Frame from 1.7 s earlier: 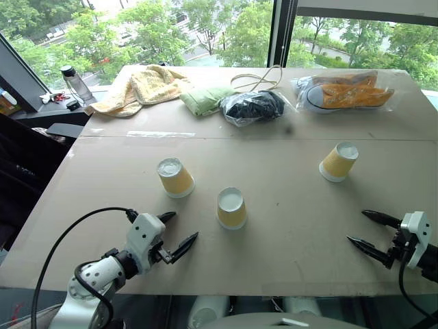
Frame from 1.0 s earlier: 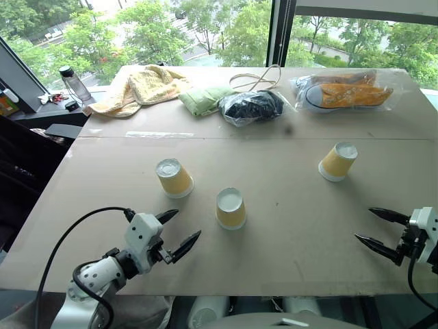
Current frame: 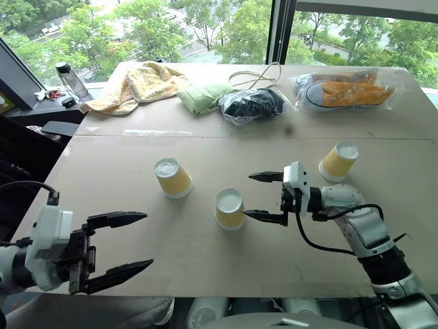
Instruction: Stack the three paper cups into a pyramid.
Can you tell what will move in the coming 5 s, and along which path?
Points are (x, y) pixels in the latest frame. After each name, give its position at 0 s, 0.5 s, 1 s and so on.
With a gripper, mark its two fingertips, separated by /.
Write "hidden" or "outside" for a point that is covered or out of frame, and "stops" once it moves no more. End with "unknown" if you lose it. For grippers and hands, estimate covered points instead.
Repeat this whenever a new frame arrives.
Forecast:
yellow paper cup: (231, 209) (252, 196) (273, 184) (280, 175) (265, 173) (259, 170) stops
left gripper: (148, 215)/(154, 260) (169, 202)/(176, 247) (189, 189)/(197, 233) (202, 181)/(210, 224) (204, 180)/(211, 220) (196, 174)/(210, 210) (161, 164)/(194, 179) (166, 168)/(199, 183) (185, 177)/(209, 205) (199, 181)/(211, 223) (197, 177)/(207, 219)
right gripper: (248, 176)/(241, 211) (263, 169)/(254, 197) (277, 161)/(267, 182) (280, 156)/(268, 173) (266, 154)/(252, 171) (262, 144)/(248, 168) (294, 144)/(279, 173) (326, 143)/(305, 169) (349, 142)/(323, 161) (354, 143)/(330, 154) (341, 148)/(323, 158)

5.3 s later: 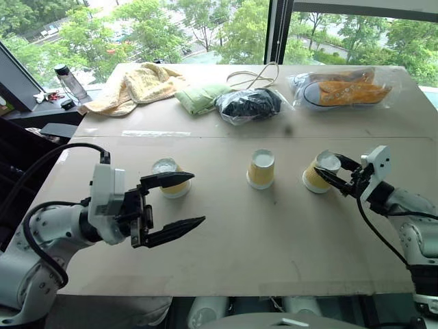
yellow paper cup: (321, 172) (289, 175) (286, 176) (289, 176) (289, 176) (292, 177) (295, 178) (296, 178) (291, 176) stops
yellow paper cup: (173, 178) (173, 178) (173, 178) (173, 178) (173, 178) (180, 166) (189, 150) (227, 126) (278, 135) (285, 143) (282, 145)
left gripper: (195, 175)/(205, 217) (192, 175)/(203, 215) (191, 177)/(201, 217) (151, 156)/(184, 169) (140, 164)/(177, 171) (156, 151)/(188, 158) (171, 135)/(197, 143) (214, 106)/(235, 118) (279, 111)/(290, 131) (290, 119)/(298, 141) (287, 123)/(294, 145)
right gripper: (329, 154)/(313, 167) (293, 156)/(281, 172) (289, 156)/(274, 179) (319, 147)/(305, 177) (312, 154)/(305, 195) (317, 158)/(309, 197) (322, 160)/(314, 199) (338, 159)/(325, 195) (353, 167)/(335, 199) (356, 167)/(337, 197) (357, 163)/(337, 194)

